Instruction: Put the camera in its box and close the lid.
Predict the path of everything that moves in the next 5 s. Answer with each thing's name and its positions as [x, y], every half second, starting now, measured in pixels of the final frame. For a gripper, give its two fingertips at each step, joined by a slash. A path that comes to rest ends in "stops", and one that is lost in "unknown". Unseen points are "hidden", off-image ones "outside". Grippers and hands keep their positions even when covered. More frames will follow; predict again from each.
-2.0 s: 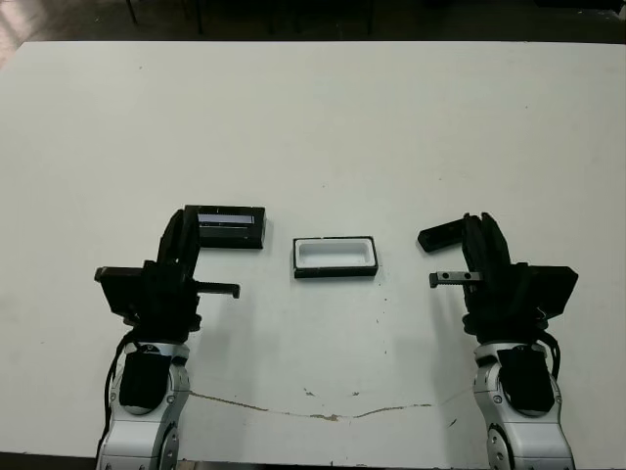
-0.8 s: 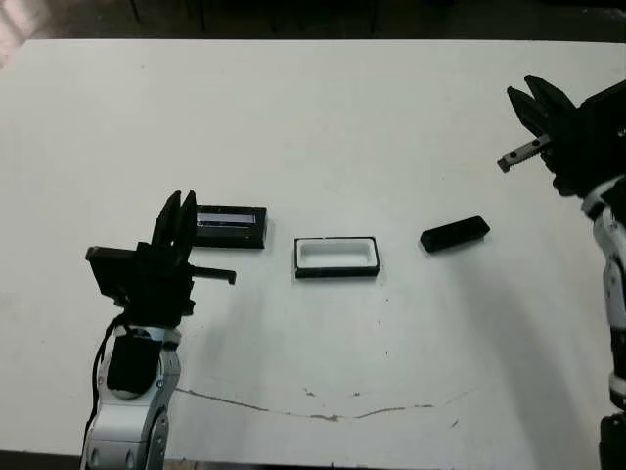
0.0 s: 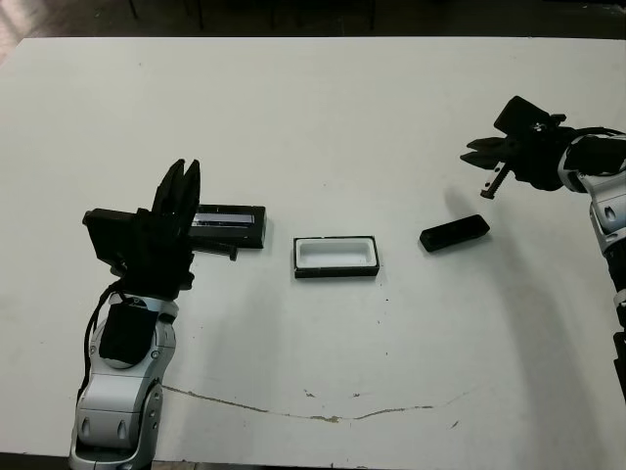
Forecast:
black stick camera: [454, 233] [454, 233] [455, 242] [455, 250] [454, 258] stops
left gripper: [182, 160]/[198, 160] [189, 164]/[203, 164] [189, 168]/[203, 169] [189, 172]/[203, 173] [189, 173]/[204, 174] [190, 173]/[204, 174] [191, 177]/[205, 178] [193, 181]/[207, 182] stops
right gripper: [460, 157]/[467, 145] [457, 203]/[461, 192] [464, 221]/[467, 211] [471, 240]/[473, 230] [470, 254]/[471, 244] [468, 258]/[467, 249] [491, 168]/[503, 157] [455, 221]/[469, 208] [434, 254]/[476, 212] [428, 259]/[486, 217] [423, 279]/[475, 241]

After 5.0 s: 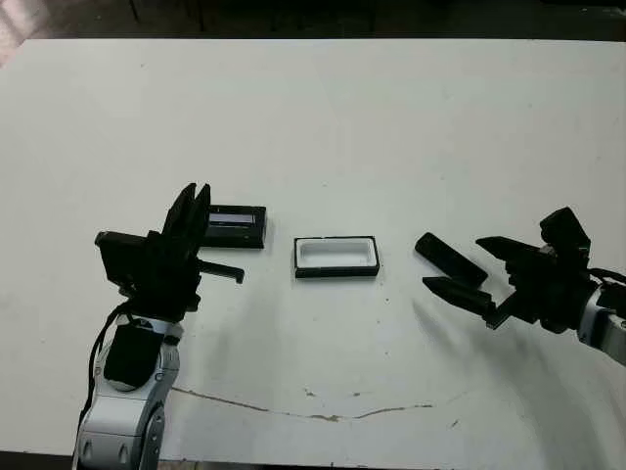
black stick camera: [452, 261] [452, 261] [451, 261] [448, 261] [449, 256] [437, 207] [396, 155] [382, 180] [368, 204] [357, 226] [351, 243]
right gripper: [423, 279]/[475, 241] [424, 286]/[478, 250] [429, 285]/[477, 254] [439, 281]/[470, 257] [446, 273]/[468, 255] [436, 226]/[455, 203] [402, 176]/[413, 142] [390, 198]/[397, 166] [378, 220]/[382, 189] [369, 239]/[370, 210] [364, 255]/[363, 225]

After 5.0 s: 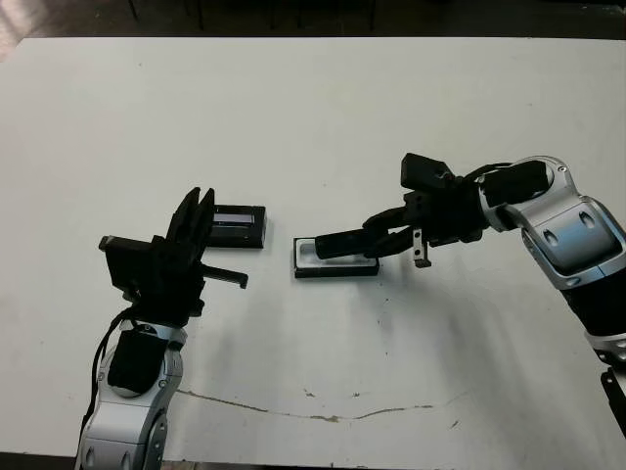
black stick camera: [351, 243] [347, 246] [345, 250] [342, 251] [336, 252] stops
right gripper: [364, 255]/[363, 225] [359, 258]/[358, 228] [356, 260]/[356, 231] [352, 262]/[354, 234] [346, 263]/[348, 234] [341, 263]/[342, 234] [335, 265]/[335, 235] [331, 268]/[330, 203] [338, 181]/[391, 117] [343, 211]/[369, 175] [343, 218]/[352, 204]

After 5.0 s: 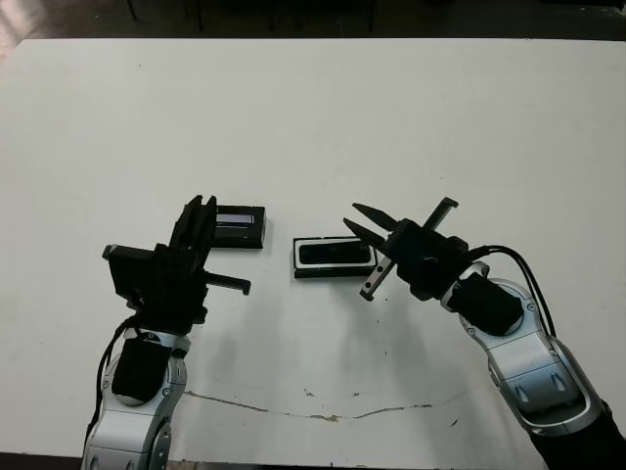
black box lid: [221, 226] [221, 226] [221, 226] [221, 226] [221, 226] [221, 226] [221, 226] [221, 226] [221, 226] [221, 226] [217, 248]
left gripper: [201, 195]/[215, 196] [201, 195]/[214, 196] [201, 196]/[214, 197] [201, 195]/[214, 196] [159, 151]/[175, 155] [126, 88]/[142, 95] [167, 101]/[178, 112] [202, 144]/[209, 155] [204, 175]/[207, 185] [203, 193]/[205, 204] [196, 222]/[195, 233]
right gripper: [343, 218]/[352, 204] [342, 229]/[351, 215] [345, 255]/[352, 241] [353, 255]/[360, 242] [406, 206]/[418, 194] [447, 175]/[462, 169] [454, 161]/[470, 156] [454, 157]/[471, 152] [449, 164]/[465, 160] [447, 171]/[463, 166] [449, 171]/[465, 166]

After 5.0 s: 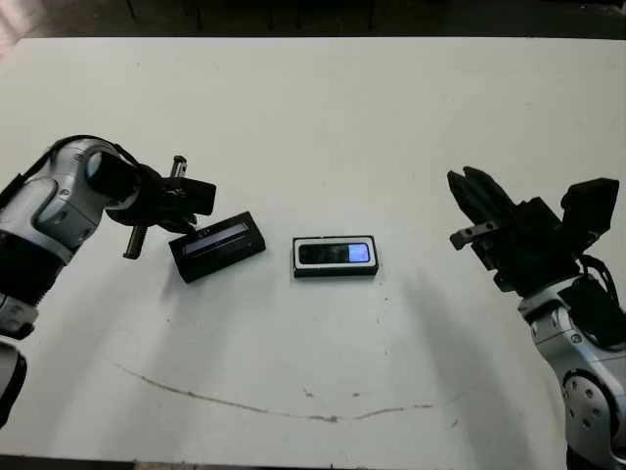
black box lid: [217, 248] [229, 271] stops
left gripper: [196, 222]/[195, 233] [206, 254]/[203, 266] [178, 204]/[183, 213] [149, 155]/[163, 161] [168, 190]/[205, 204] [186, 226]/[247, 247] [200, 255]/[280, 281] [195, 255]/[274, 277] [191, 257]/[270, 276] [191, 261]/[266, 282] [190, 265]/[263, 287]
right gripper: [449, 171]/[465, 166] [446, 171]/[462, 166] [447, 174]/[463, 169] [449, 176]/[465, 171] [446, 178]/[461, 173] [443, 180]/[458, 176] [440, 182]/[456, 177] stops

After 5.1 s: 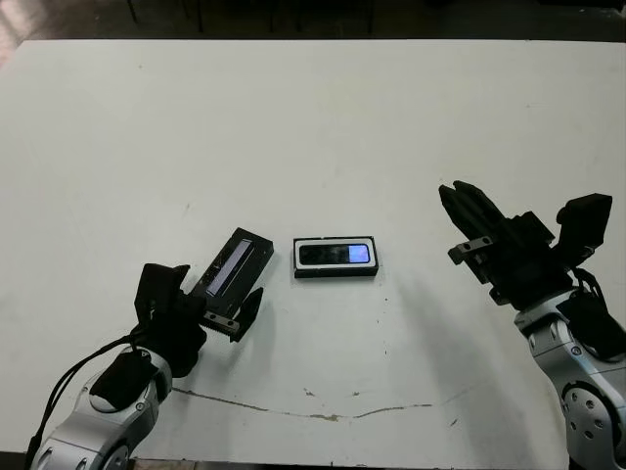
black box lid: [231, 274] [225, 270] [235, 267] [230, 211] [237, 180] [260, 205] [276, 212] [285, 207] [297, 231] [308, 243] [317, 250]
left gripper: [190, 265]/[262, 288] [182, 268]/[249, 283] [203, 259]/[255, 284] [198, 197]/[245, 235] [211, 159]/[244, 200] [239, 183]/[252, 217] [256, 192]/[260, 220] [264, 189]/[268, 214] [279, 212]/[279, 241] [290, 222]/[286, 258] [297, 228]/[291, 268]
right gripper: [440, 186]/[455, 181] [441, 186]/[456, 181] [440, 186]/[456, 181] [441, 184]/[457, 179] [443, 182]/[459, 177] [445, 180]/[461, 176] [446, 180]/[461, 175] stops

